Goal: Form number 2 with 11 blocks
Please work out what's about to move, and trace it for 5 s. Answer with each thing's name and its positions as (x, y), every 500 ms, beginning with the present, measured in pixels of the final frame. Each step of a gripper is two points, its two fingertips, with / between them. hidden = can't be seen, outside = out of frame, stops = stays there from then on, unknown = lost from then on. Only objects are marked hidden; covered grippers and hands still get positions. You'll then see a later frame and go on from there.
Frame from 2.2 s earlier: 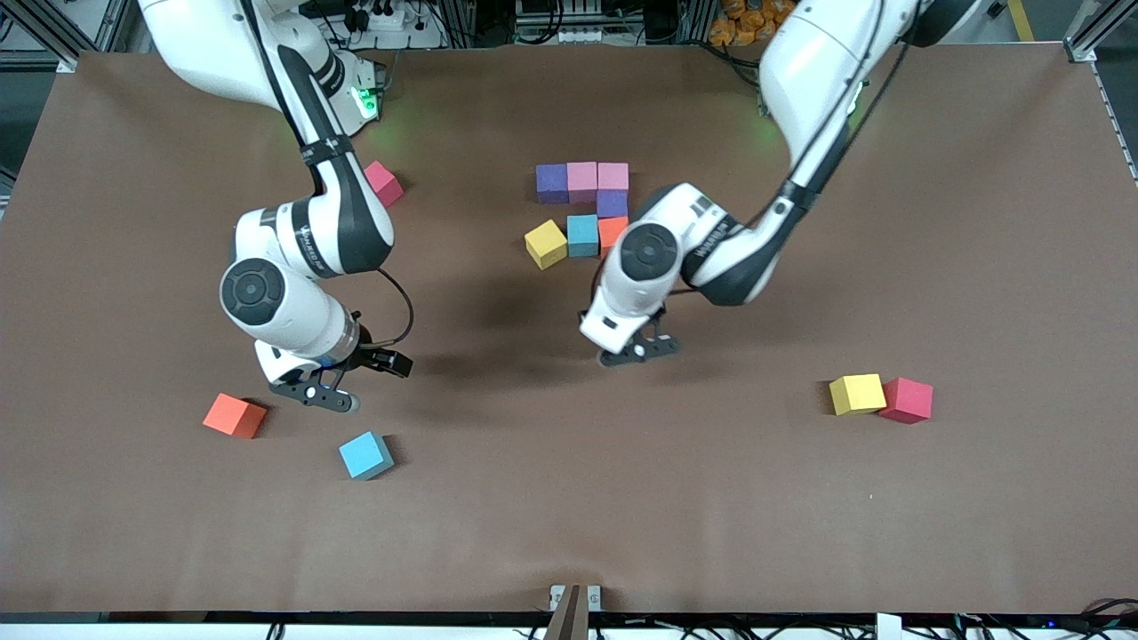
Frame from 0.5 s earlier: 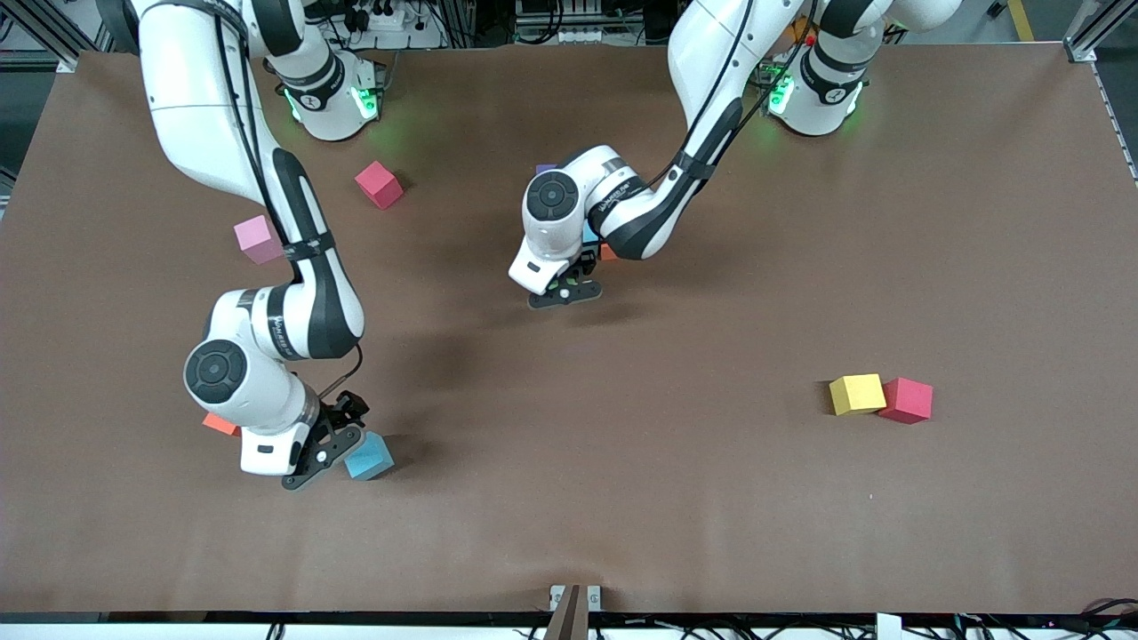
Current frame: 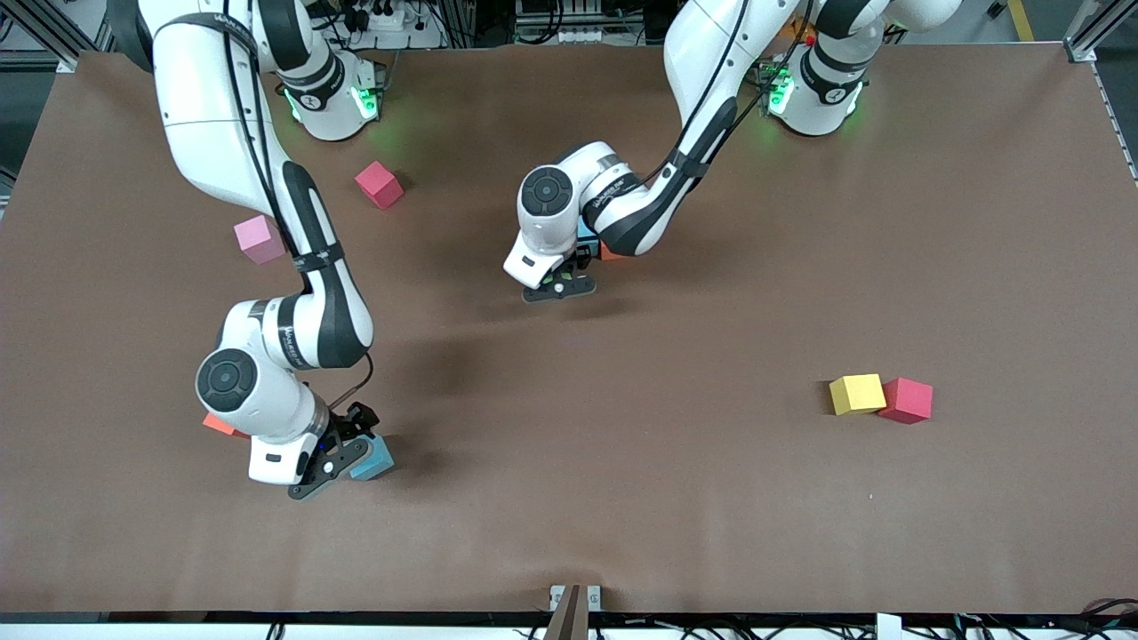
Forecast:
light blue cube: (366, 455) (366, 455) (366, 455) (371, 455) (377, 454) (386, 446) (438, 410) (496, 370) (555, 331) (550, 326) (550, 316)
robot's left gripper: (539, 277)/(566, 272) (538, 275)/(565, 271) (537, 273)/(564, 270) (536, 272)/(563, 269) (527, 272)/(570, 268) (521, 275)/(565, 272) (524, 275)/(573, 270) (601, 314)/(653, 299) (729, 360)/(780, 340) (780, 376)/(830, 355) (813, 390)/(861, 370)
robot's right gripper: (323, 468)/(368, 436) (339, 475)/(384, 447) (342, 478)/(387, 453) (355, 470)/(386, 454) (366, 466)/(394, 451) (372, 457)/(398, 445) (398, 435)/(423, 426) (466, 395)/(492, 387) (530, 334)/(557, 330) (530, 339)/(557, 337) (528, 327)/(554, 325)

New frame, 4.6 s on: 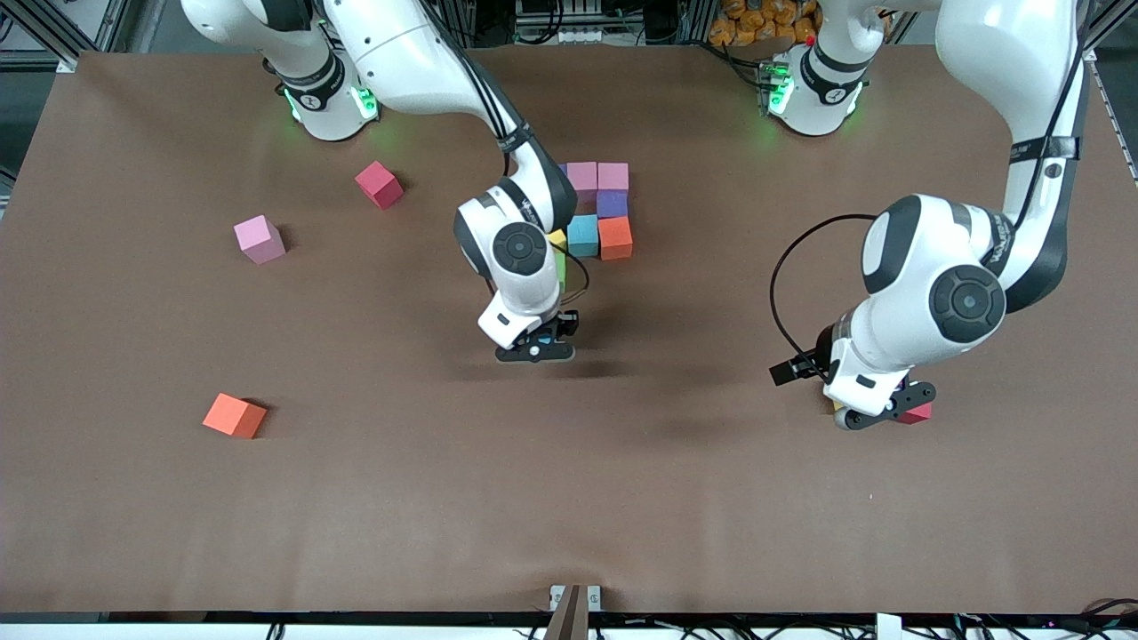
robot's left gripper: (781, 376)/(831, 357) (823, 391)/(871, 372) (850, 399)/(899, 382) (849, 403)/(897, 388) (853, 397)/(903, 390) (848, 401)/(898, 394) (844, 401)/(893, 395) (842, 401)/(891, 395) (841, 400)/(889, 395) (837, 401)/(885, 395) (838, 401)/(877, 397)
robot's right gripper: (528, 339)/(554, 337) (529, 324)/(555, 323) (536, 316)/(561, 315) (534, 317)/(559, 315) (534, 316)/(559, 315) (533, 315)/(561, 313) (523, 310)/(568, 308) (519, 308)/(566, 305) (476, 321)/(526, 324) (381, 358)/(429, 373) (287, 373)/(330, 396)

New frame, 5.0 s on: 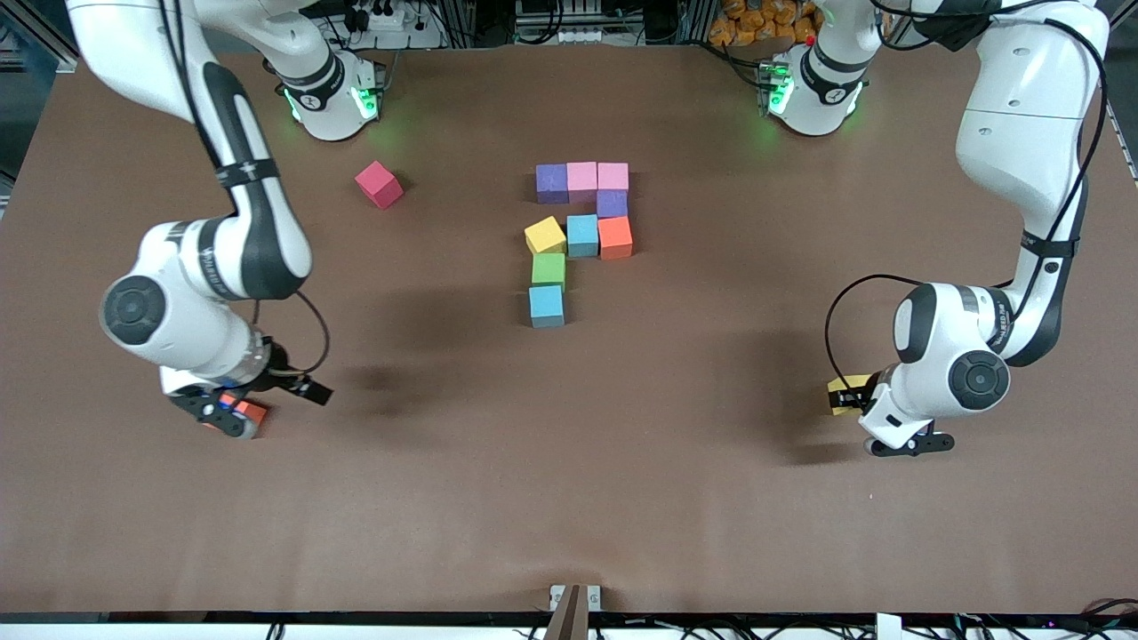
orange cube: (235, 416) (235, 416) (235, 416) (235, 416) (235, 416) (234, 416) (232, 416) (231, 416) (231, 416) (245, 421) (298, 422)
yellow cube: (853, 395) (836, 397) (776, 372) (715, 348) (673, 329) (653, 315) (652, 311) (685, 329) (711, 341) stops
robot's left gripper: (839, 401)/(875, 397) (828, 404)/(858, 402) (769, 391)/(798, 381) (698, 365)/(720, 345) (674, 346)/(687, 319) (648, 325)/(651, 296) (655, 325)/(656, 295) (690, 344)/(688, 313) (720, 358)/(716, 325) stops
robot's right gripper: (279, 374)/(321, 397) (206, 378)/(246, 403) (194, 386)/(231, 413) (209, 391)/(245, 418) (213, 396)/(249, 422) (209, 399)/(247, 421) (202, 399)/(243, 417) (215, 399)/(257, 414) (212, 399)/(250, 412) (223, 405)/(250, 414) (280, 412)/(307, 421)

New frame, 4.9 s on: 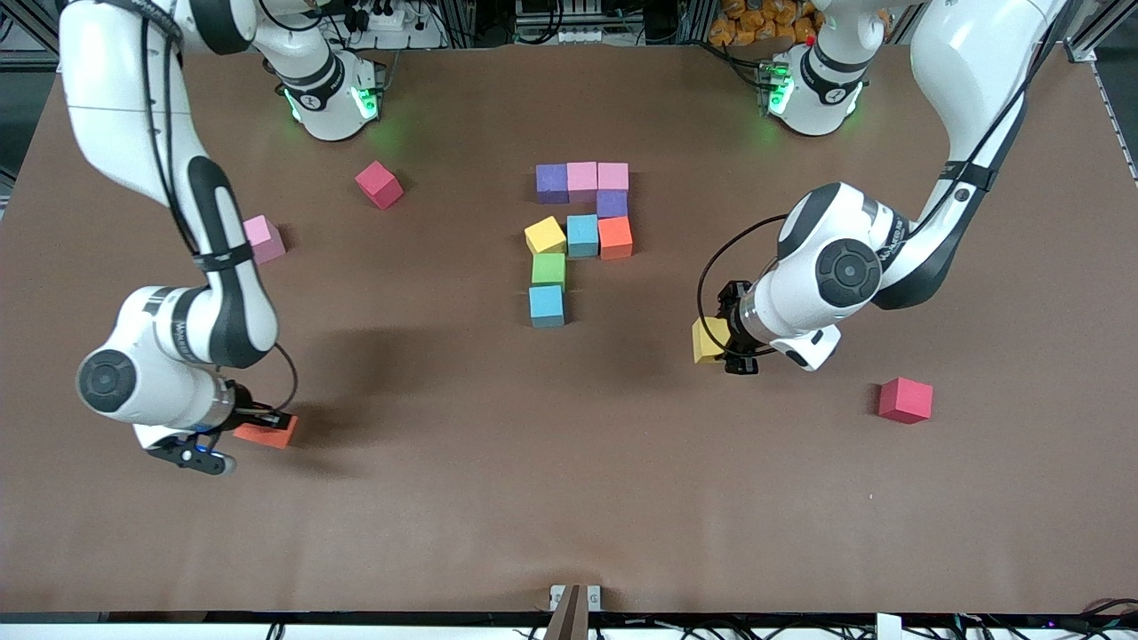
orange cube: (267, 427) (375, 409) (474, 377) (539, 336) (576, 307) stops
robot's right gripper: (256, 412)/(284, 420) (358, 398)/(383, 411) (474, 355)/(498, 372) (558, 306)/(576, 327) (586, 289)/(596, 314) stops

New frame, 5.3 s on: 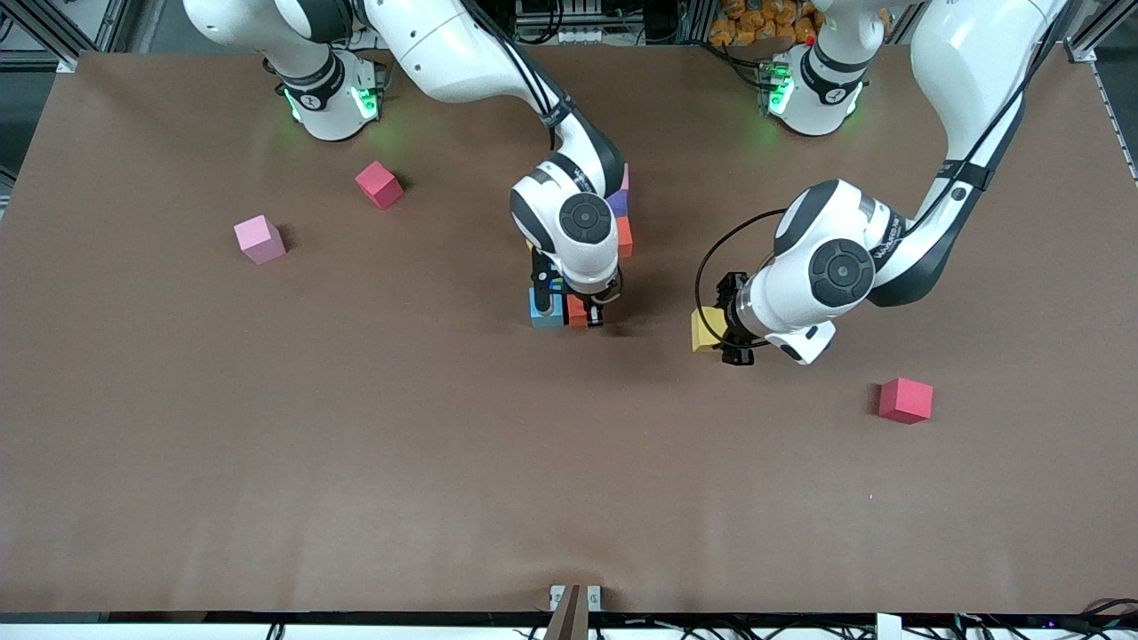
yellow cube: (711, 331) (711, 331) (709, 329) (708, 327) (708, 327) (708, 327) (708, 327) (695, 322) (675, 317) (652, 311) (630, 301)
robot's left gripper: (718, 345)/(715, 313) (718, 345)/(715, 313) (717, 344)/(714, 312) (716, 343)/(713, 311) (716, 342)/(714, 310) (716, 342)/(714, 310) (716, 342)/(714, 310) (711, 340)/(710, 308) (682, 334)/(683, 303) (651, 321)/(651, 291) (634, 314)/(632, 285)
robot's right gripper: (591, 293)/(593, 318) (588, 290)/(591, 314) (587, 289)/(590, 314) (580, 279)/(584, 321) (576, 278)/(579, 321) (578, 276)/(581, 320) (569, 272)/(575, 318) (474, 301)/(495, 347) (349, 332)/(388, 368) (282, 342)/(330, 366) (247, 330)/(298, 340)

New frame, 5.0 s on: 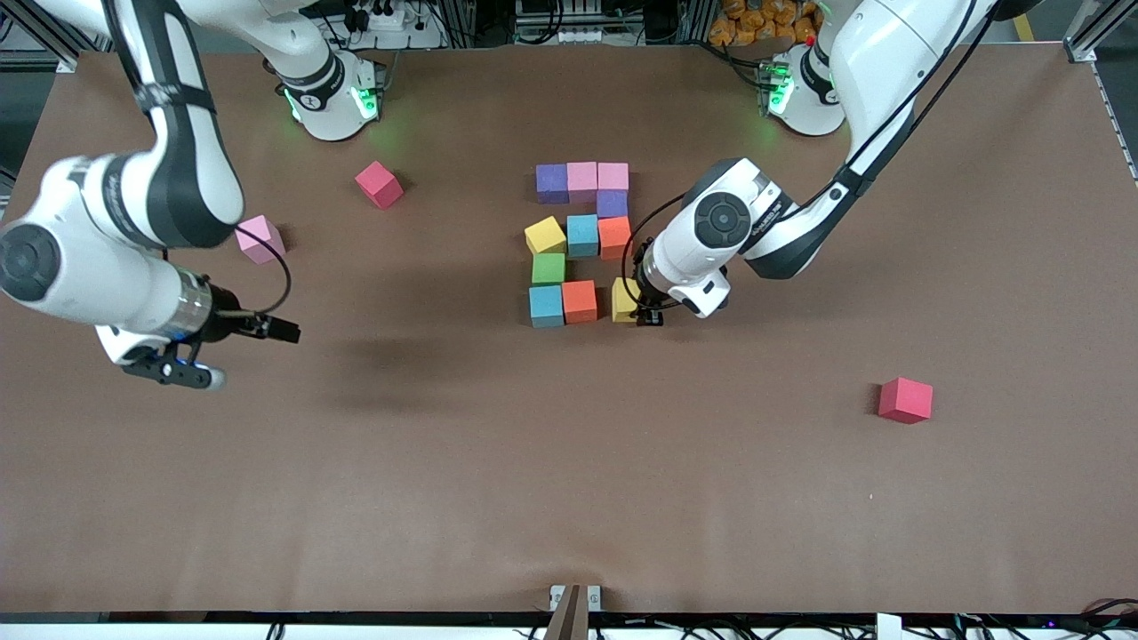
robot's right gripper: (244, 326)/(295, 336) (201, 302)/(260, 304) (149, 265)/(214, 267) (70, 217)/(144, 220) (81, 225)/(156, 223) (83, 232)/(159, 225) (74, 264)/(149, 258) (32, 263)/(108, 255) (36, 263)/(110, 257) stops

